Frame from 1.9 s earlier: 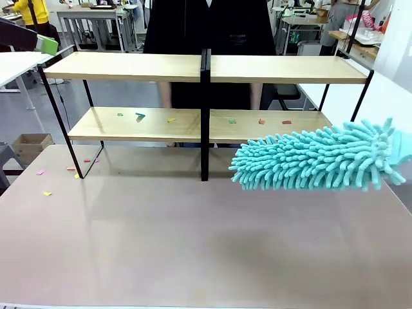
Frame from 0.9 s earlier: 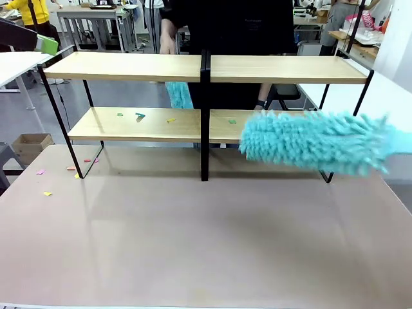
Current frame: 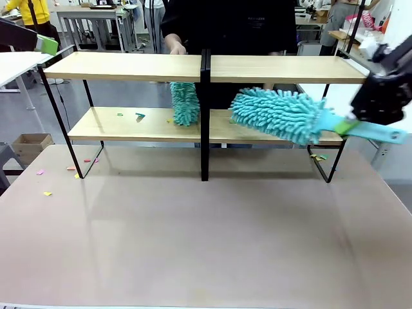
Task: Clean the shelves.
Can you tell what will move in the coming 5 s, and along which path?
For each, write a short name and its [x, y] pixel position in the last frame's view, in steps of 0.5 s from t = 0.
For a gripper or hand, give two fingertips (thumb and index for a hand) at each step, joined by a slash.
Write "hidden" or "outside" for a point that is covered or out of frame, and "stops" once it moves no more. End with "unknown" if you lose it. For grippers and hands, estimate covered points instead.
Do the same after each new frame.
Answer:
turquoise microfiber duster with handle: [306, 120] [265, 125] [303, 143] [340, 161] [362, 165] [308, 133] [274, 127] [282, 130] [329, 131] [338, 127] [318, 135]
teal microfiber duster: [184, 92] [150, 97] [131, 94] [112, 91] [108, 85] [163, 107] [184, 131] [183, 135] hidden hidden [187, 137]
small green paper scrap: [120, 115] [120, 115] [112, 131] [105, 147] [99, 160] stops
teal paper scrap: [140, 116] hidden hidden hidden [73, 158] stops
green paper scrap: [232, 121] hidden hidden hidden [232, 121] hidden hidden hidden hidden [336, 149] hidden
orange paper scrap: hidden hidden hidden hidden [261, 121] hidden hidden hidden hidden [382, 173] hidden
red paper scrap: hidden [286, 122] [286, 122] [286, 122] [286, 122] hidden hidden [286, 122] hidden [331, 153] hidden
hand on the left: [185, 57]/[178, 63] [169, 66]/[162, 72] [162, 68]/[154, 74] [155, 70]/[147, 76] [154, 71]/[146, 77] [170, 88]/[165, 95] [177, 117]/[173, 125] [177, 137]/[173, 144] [174, 142]/[171, 147] [177, 136]/[174, 143] [183, 128]/[179, 135]
hand on the right: [257, 122]/[259, 131] [254, 122]/[257, 131] [252, 123]/[255, 131] [250, 123]/[252, 131] [247, 123]/[250, 132] [246, 125]/[249, 133] [247, 128]/[249, 136] [247, 136]/[250, 143] [249, 140]/[252, 146] [250, 137]/[253, 144] outside
robot's right gripper: [336, 135]/[333, 133] [288, 141]/[285, 139] [385, 161]/[384, 157] outside outside [336, 152]/[334, 149] [285, 140]/[282, 138] [295, 151]/[292, 149] [373, 158]/[368, 156] [366, 145]/[362, 142] outside

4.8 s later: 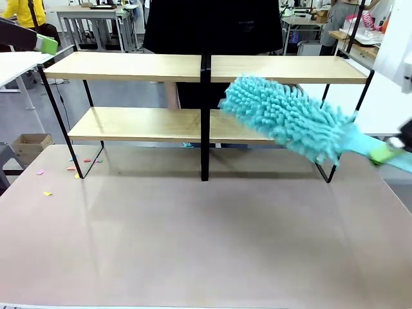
turquoise microfiber duster with handle: [312, 128] [327, 145] [341, 162] [341, 162] [332, 148] [338, 167] [344, 186] [351, 205] [324, 210] [309, 214] [304, 222]
teal microfiber duster: [185, 136] [190, 137] [194, 138] [192, 138] [192, 138] [193, 138] [194, 138] [194, 138] stops
hand on the left: [180, 128]/[176, 135] [186, 128]/[182, 135] [192, 128]/[188, 135] [189, 128]/[185, 135] [189, 128]/[185, 135] [189, 128]/[186, 135] stops
robot's left gripper: [55, 49]/[25, 35] [55, 49]/[25, 35] [55, 49]/[25, 35] [55, 49]/[25, 35] [55, 49]/[25, 35] [55, 49]/[25, 35] [65, 54]/[38, 40] [87, 146]/[76, 147] [85, 169]/[65, 182] [89, 164]/[70, 180] [88, 165]/[68, 181]
robot's right gripper: [372, 160]/[372, 157] outside outside outside outside outside outside outside [388, 224]/[389, 222] [367, 215]/[363, 209] [373, 197]/[360, 187]

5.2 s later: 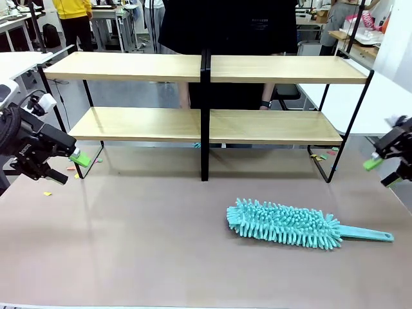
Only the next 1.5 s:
robot's left gripper: [88, 165]/[68, 180] [80, 140]/[73, 170] [79, 134]/[76, 166] [78, 136]/[74, 167]
robot's right gripper: [383, 185]/[366, 169] [374, 164]/[375, 129] stops

